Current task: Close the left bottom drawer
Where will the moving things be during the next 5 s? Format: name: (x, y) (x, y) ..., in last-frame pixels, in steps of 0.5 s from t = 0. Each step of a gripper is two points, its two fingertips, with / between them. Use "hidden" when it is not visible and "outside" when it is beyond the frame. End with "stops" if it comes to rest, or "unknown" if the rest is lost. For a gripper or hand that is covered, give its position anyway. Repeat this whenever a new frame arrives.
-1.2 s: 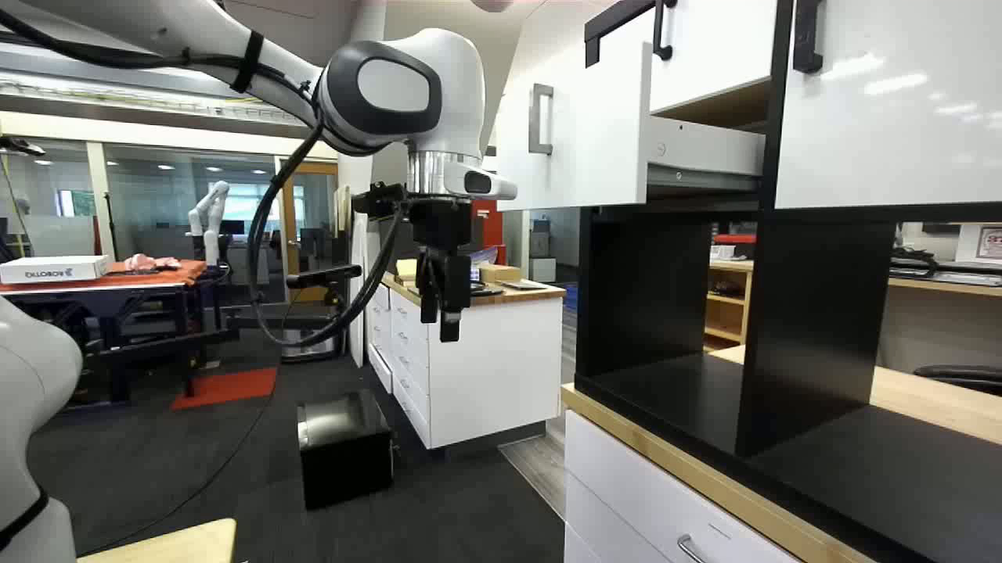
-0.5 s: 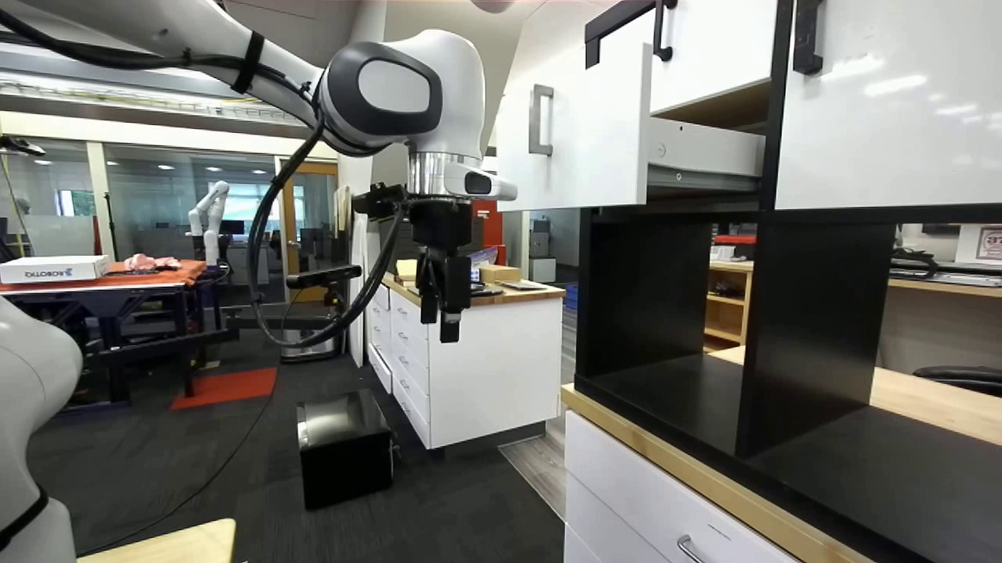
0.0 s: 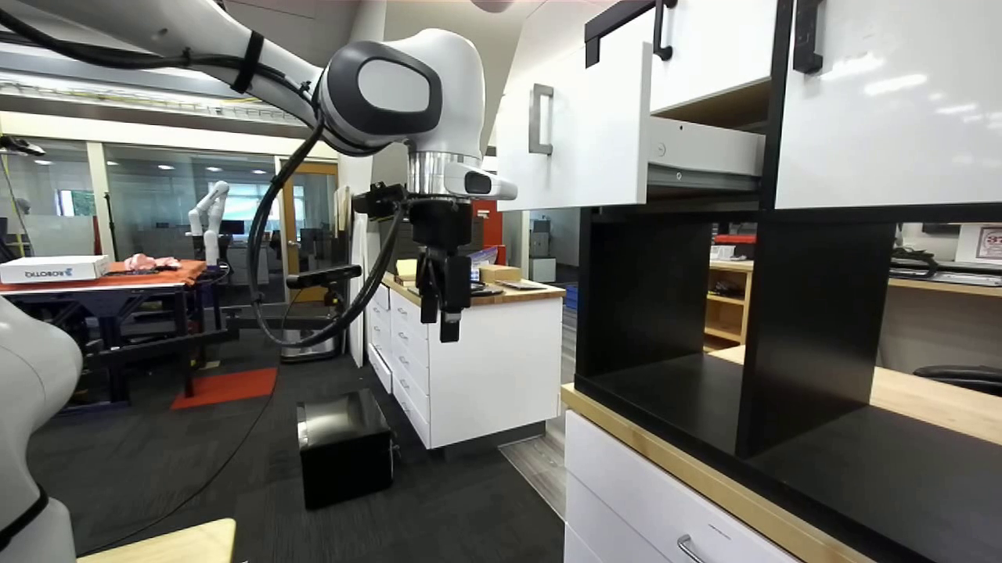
gripper: (450, 341)/(430, 324) (449, 341)/(430, 324) (437, 311)/(418, 298) (426, 251)/(409, 246) (464, 205)/(441, 205) (504, 148)/(475, 158) (538, 123)/(505, 138) (572, 149)/(540, 159) (559, 146)/(546, 151) (545, 141)/(540, 143) (548, 141)/(542, 143)

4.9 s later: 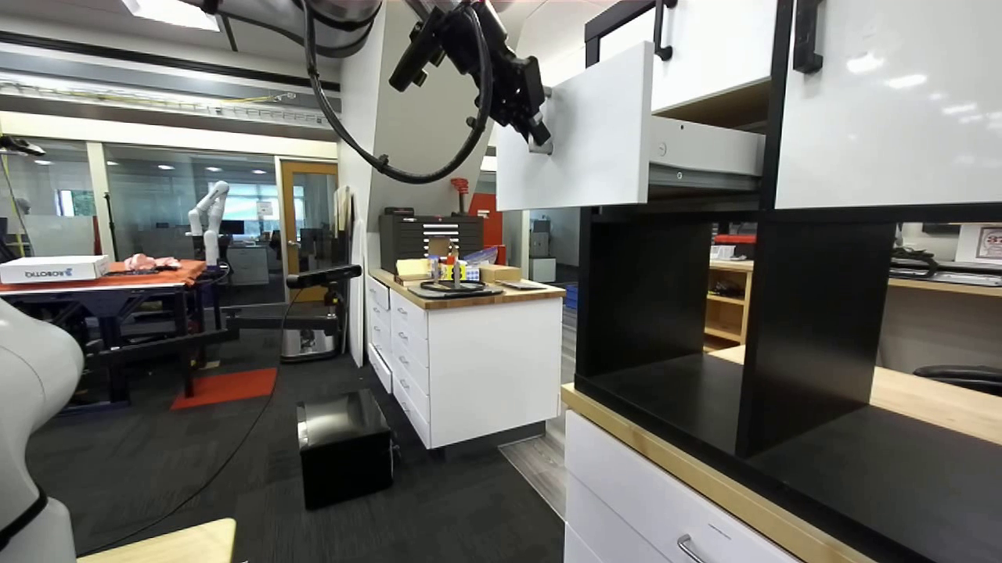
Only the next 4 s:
white drawer with gray handle: (615, 141) (633, 141) (651, 141) (661, 145) (665, 149) (670, 150) (676, 152) stops
gripper: (545, 141)/(540, 143) (572, 139)/(566, 141) (603, 140)/(597, 142) (621, 147)/(614, 147) (625, 152)/(618, 154) (635, 153)/(629, 155) (647, 155)/(640, 158) (644, 166)/(618, 176) (604, 146)/(567, 164)

